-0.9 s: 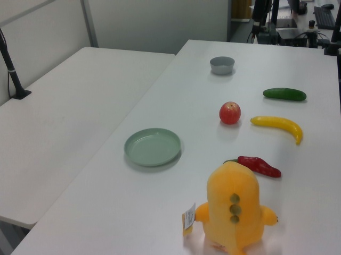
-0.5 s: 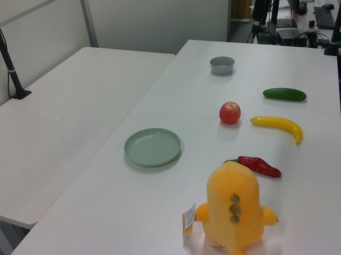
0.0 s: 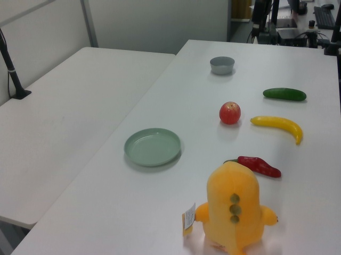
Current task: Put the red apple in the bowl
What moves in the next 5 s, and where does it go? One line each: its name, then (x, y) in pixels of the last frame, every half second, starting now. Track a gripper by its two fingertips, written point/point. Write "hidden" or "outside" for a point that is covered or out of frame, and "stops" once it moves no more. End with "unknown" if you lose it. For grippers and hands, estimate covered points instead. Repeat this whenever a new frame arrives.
red apple: (230, 113) (230, 113) (230, 113) (230, 113) (230, 113) (230, 113) (230, 113) (229, 107) (226, 91) (221, 65) (218, 53)
gripper: (261, 28)/(255, 36) (253, 40)/(248, 49) (235, 64)/(229, 74) (234, 85)/(229, 96) (236, 97)/(232, 108) (233, 102)/(230, 114) (232, 107)/(230, 120) (232, 108)/(230, 120) (228, 88)/(224, 99) (227, 61)/(219, 70) (223, 49)/(214, 56)

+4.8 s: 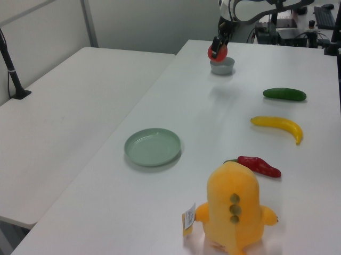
red apple: (217, 53) (220, 54) (223, 55) (224, 58) (222, 58) (221, 60) stops
gripper: (223, 50)/(214, 57) (224, 52)/(215, 59) (229, 52)/(220, 60) (230, 55)/(221, 63) (227, 56)/(218, 64) (228, 55)/(219, 64) (229, 54)/(219, 64) (229, 39)/(219, 49) (252, 14)/(240, 21) (265, 12)/(254, 19) (278, 33)/(269, 42)

